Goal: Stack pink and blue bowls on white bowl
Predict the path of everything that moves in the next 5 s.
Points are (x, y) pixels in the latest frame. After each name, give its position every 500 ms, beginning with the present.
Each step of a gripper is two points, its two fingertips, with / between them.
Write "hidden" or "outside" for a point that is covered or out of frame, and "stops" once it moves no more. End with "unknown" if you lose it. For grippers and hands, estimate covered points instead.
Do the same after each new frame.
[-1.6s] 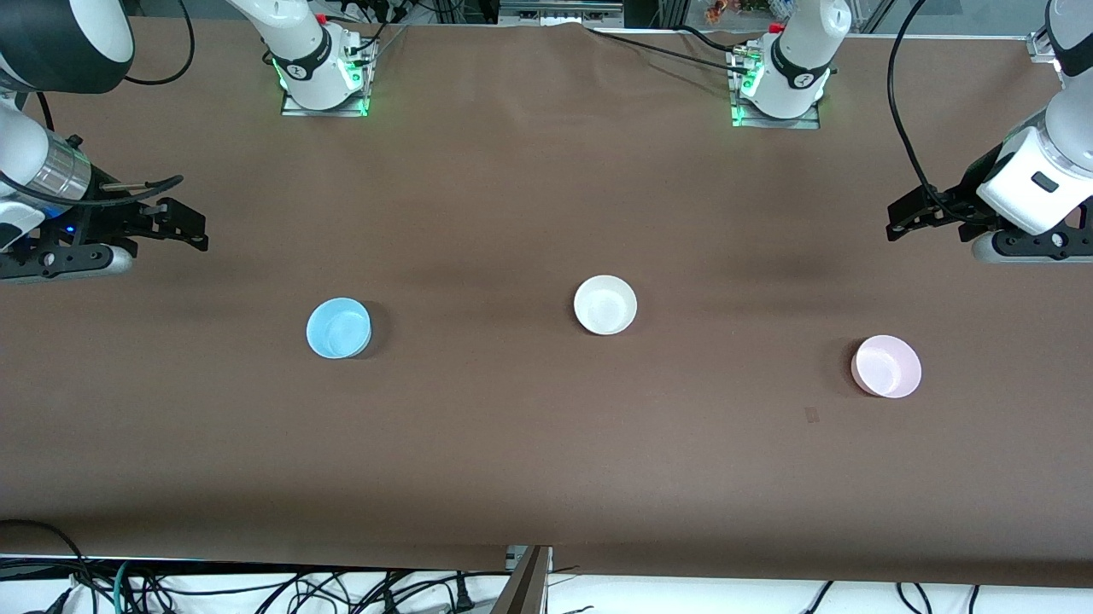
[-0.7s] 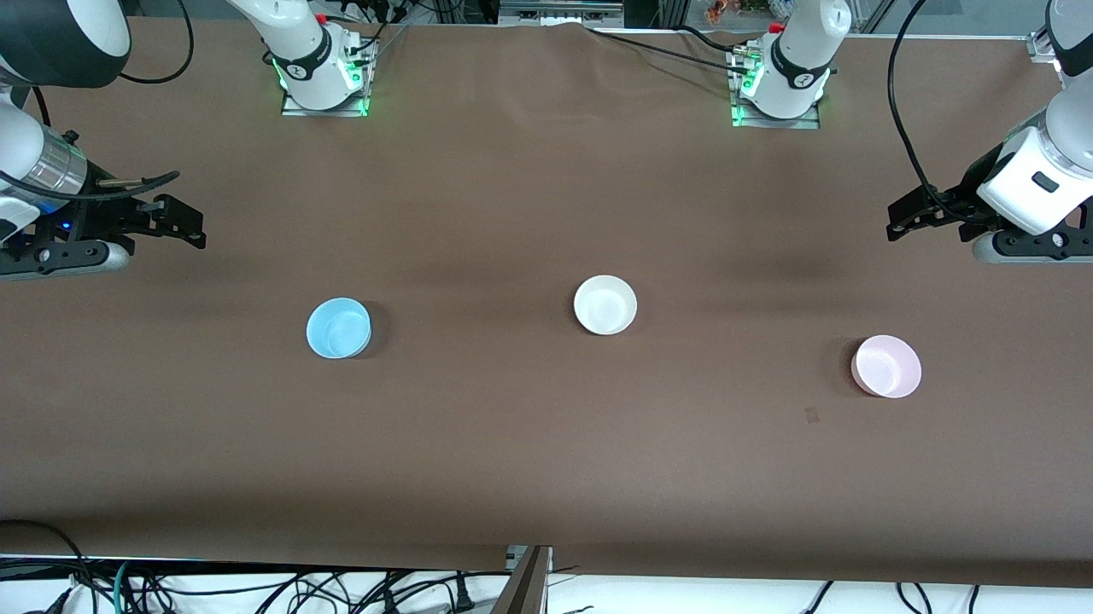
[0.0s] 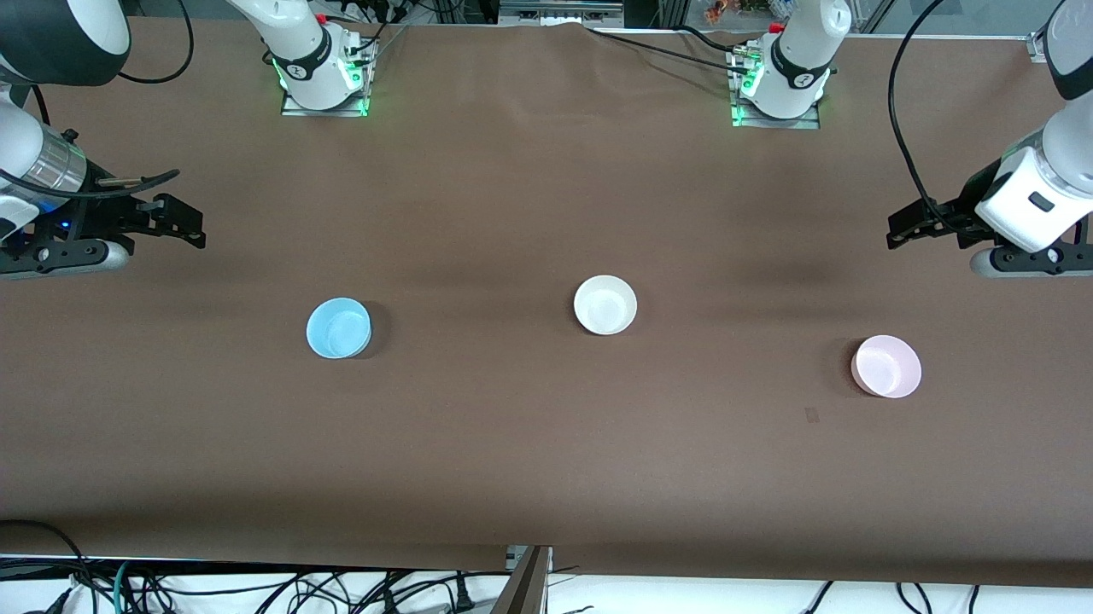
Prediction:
pink bowl: (886, 367) (886, 367) (886, 367) (886, 367) (886, 367) (886, 367) (893, 367) (884, 365) (811, 356) (713, 340) (629, 317)
robot's left gripper: (892, 242)/(957, 240) (951, 256)/(1011, 247) (1005, 287)/(1060, 282) (959, 327)/(1011, 325) (924, 362)/(970, 359) (906, 370)/(945, 367) (912, 367)/(918, 366) (909, 366)/(911, 366) (870, 358)/(871, 358) (723, 328)/(724, 328) (642, 316)/(644, 316)
robot's right gripper: (136, 249)/(201, 243) (138, 245)/(202, 239) (143, 247)/(206, 241) (143, 247)/(207, 241) (145, 246)/(208, 241) (145, 247)/(209, 241) (147, 242)/(210, 237) (148, 242)/(211, 236) (149, 239)/(211, 234) (152, 239)/(214, 234) (182, 262)/(239, 257)

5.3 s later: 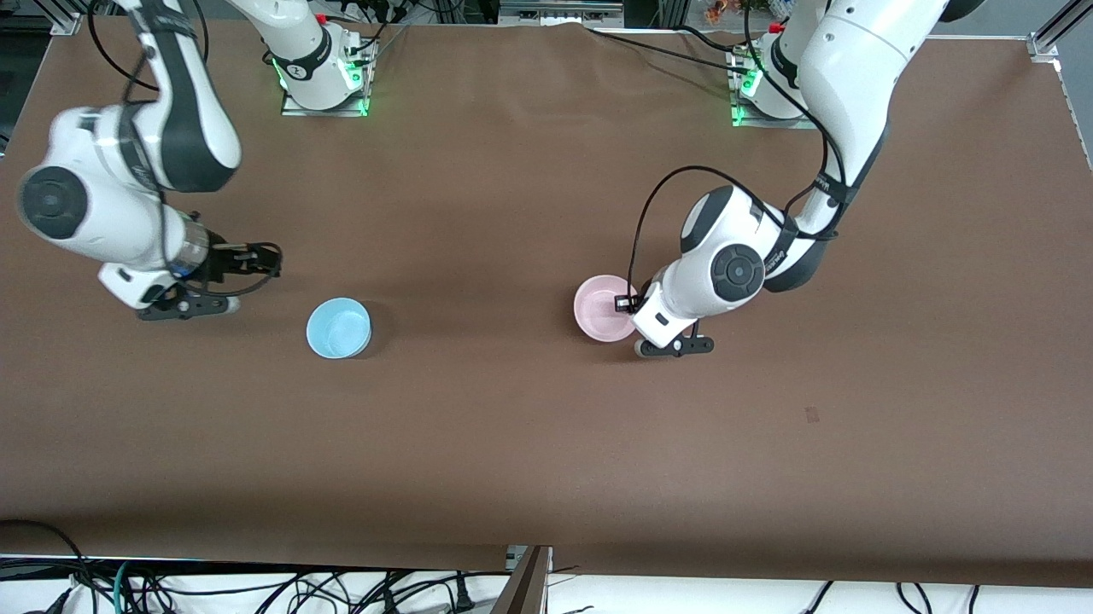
blue bowl: (338, 327) (338, 327) (338, 327) (343, 331) (352, 334) (355, 334) (360, 337) (374, 333) (430, 325) (518, 313) (568, 315)
robot's left gripper: (631, 308)/(632, 308) (624, 297)/(626, 297) (626, 298)/(627, 298) (628, 300)/(630, 300) (629, 303)/(630, 303) (616, 302)/(645, 302) (642, 286)/(691, 285) (751, 264)/(808, 269) (859, 231)/(924, 237) (931, 246)/(994, 244) (927, 235)/(992, 233)
robot's right gripper: (222, 277)/(273, 272) (257, 290)/(304, 285) (284, 311)/(326, 306) (291, 319)/(329, 314) (295, 333)/(335, 327) (325, 344)/(359, 339) (338, 345)/(344, 345) (341, 338)/(345, 338) (401, 323)/(404, 324) (490, 304)/(494, 305) (550, 300)/(553, 301)

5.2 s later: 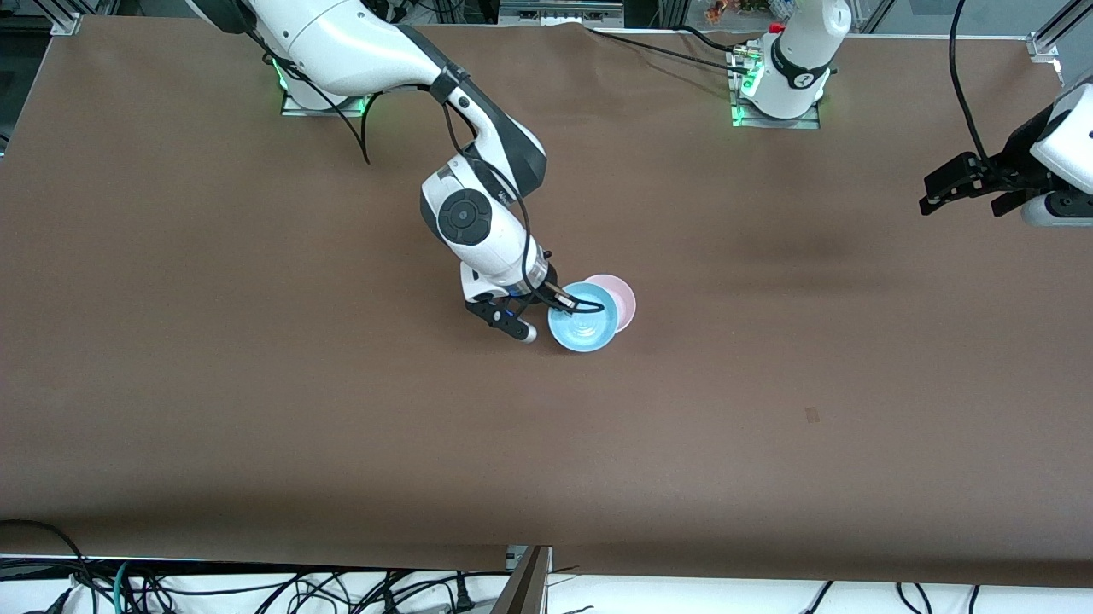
blue bowl: (582, 317) (607, 321) (611, 312) (610, 302) stops
robot's right gripper: (559, 305)/(562, 307) (589, 307)/(592, 309) (587, 300)/(590, 302) (587, 284)/(590, 286) (585, 286)/(588, 288) (584, 291)/(592, 296) (573, 286)/(605, 308) (544, 291)/(580, 320) (509, 289)/(550, 315) (505, 286)/(548, 310) (452, 281)/(501, 300)

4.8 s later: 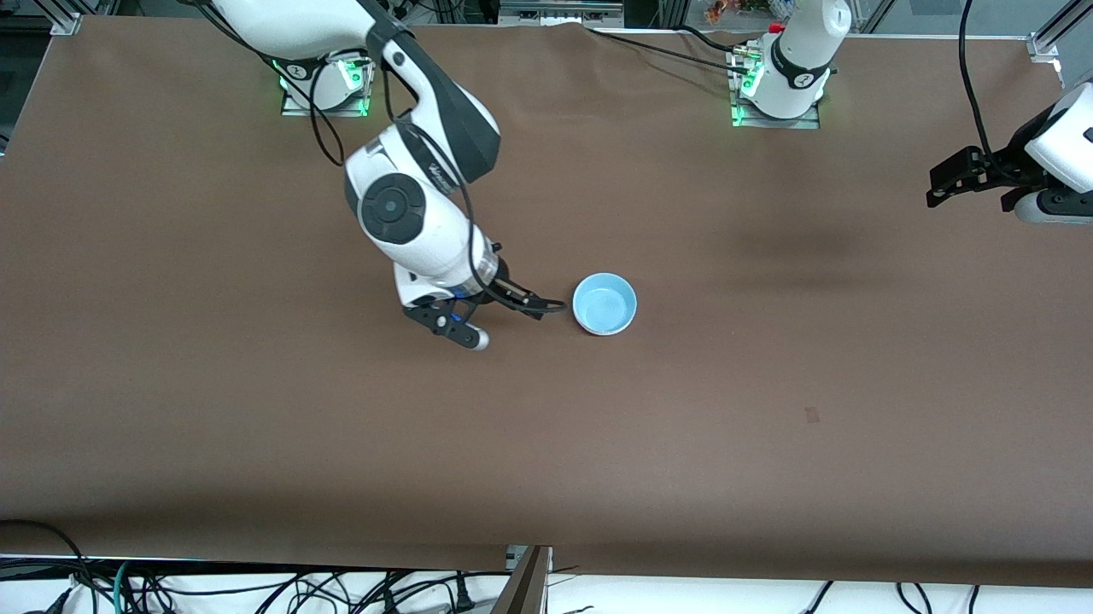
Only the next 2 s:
robot's right gripper: (489, 289)/(534, 311) (394, 268)/(448, 283) (273, 229)/(332, 241) (196, 239)/(254, 247) (151, 232)/(211, 234)

